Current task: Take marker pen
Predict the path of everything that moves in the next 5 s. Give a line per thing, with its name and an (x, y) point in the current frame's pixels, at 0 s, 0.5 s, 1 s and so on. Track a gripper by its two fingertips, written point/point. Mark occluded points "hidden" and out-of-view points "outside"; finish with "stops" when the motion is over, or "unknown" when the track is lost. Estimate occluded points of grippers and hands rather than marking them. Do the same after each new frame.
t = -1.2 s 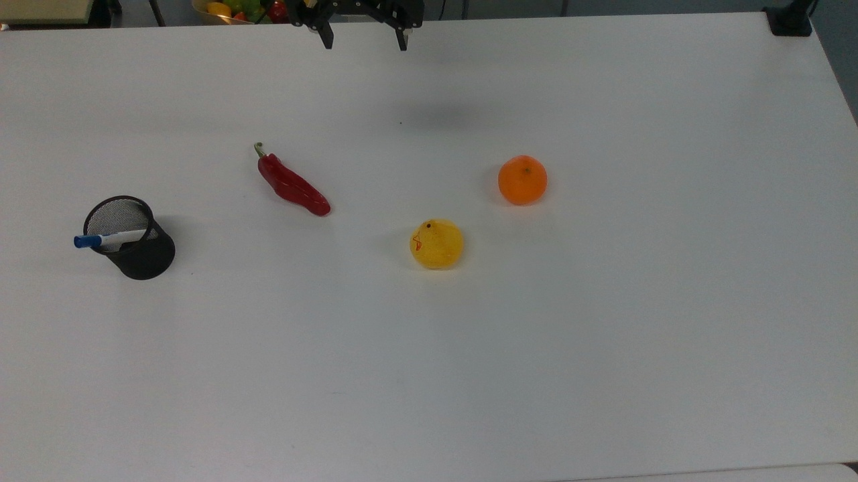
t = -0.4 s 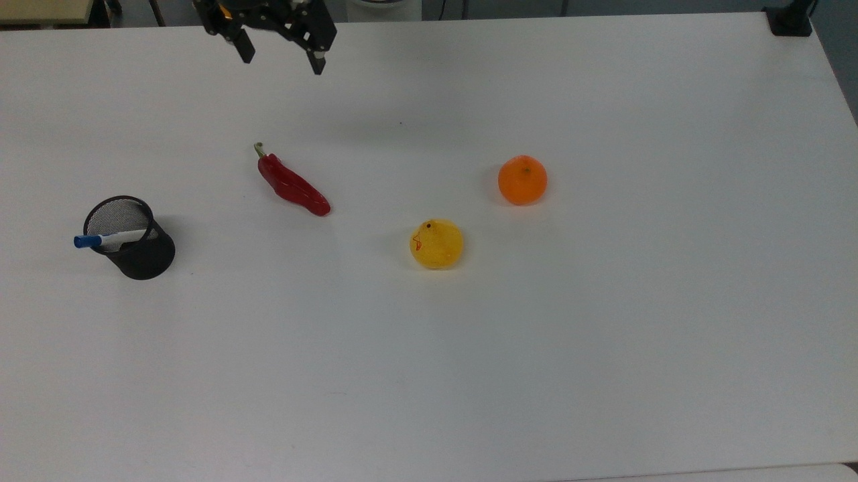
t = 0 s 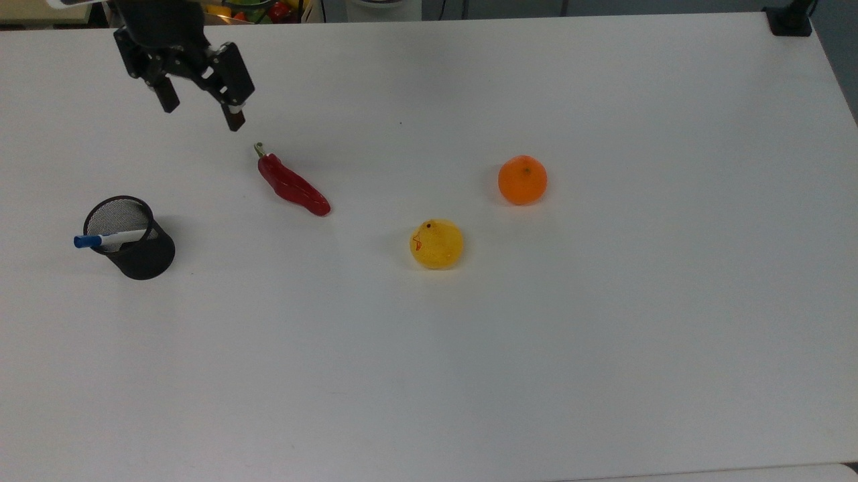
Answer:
white marker with blue cap: (117, 238) (117, 238) (117, 238) (117, 238) (117, 238) (117, 238) (117, 238) (113, 236) (96, 237) (72, 240) (74, 218)
gripper: (178, 109)/(238, 125) (107, 151)/(162, 172) (59, 181)/(106, 208) (50, 195)/(99, 221) (52, 206)/(104, 236) (62, 220)/(105, 244) (62, 238)/(92, 255) (71, 247)/(82, 252) (55, 247)/(66, 253) (15, 242)/(25, 249) (4, 214)/(12, 221)

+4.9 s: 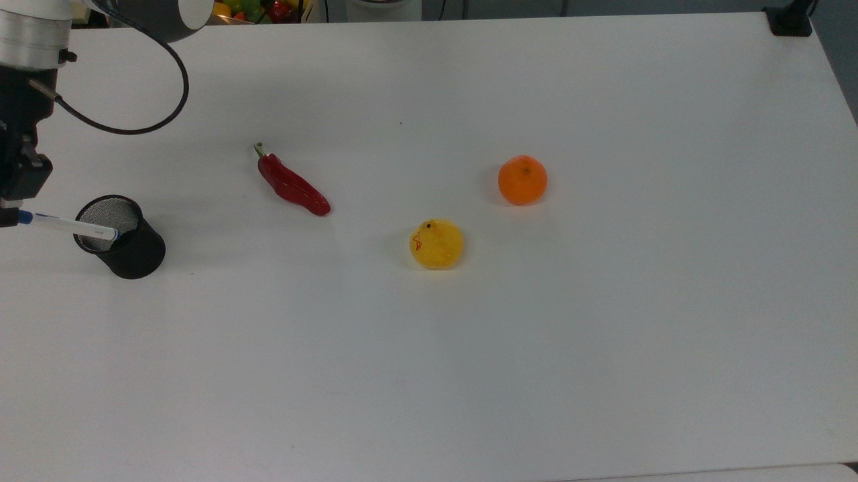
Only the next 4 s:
white marker with blue cap: (59, 224) (170, 183) (283, 147) (367, 123) (435, 112) (469, 125) (474, 145) stops
gripper: outside/(5, 225) (111, 198)/(120, 204) (251, 178)/(262, 180) (359, 152)/(372, 152) (431, 141)/(443, 139) (465, 151)/(475, 149) (467, 169)/(480, 169) (458, 170)/(487, 169) (407, 136)/(469, 139)

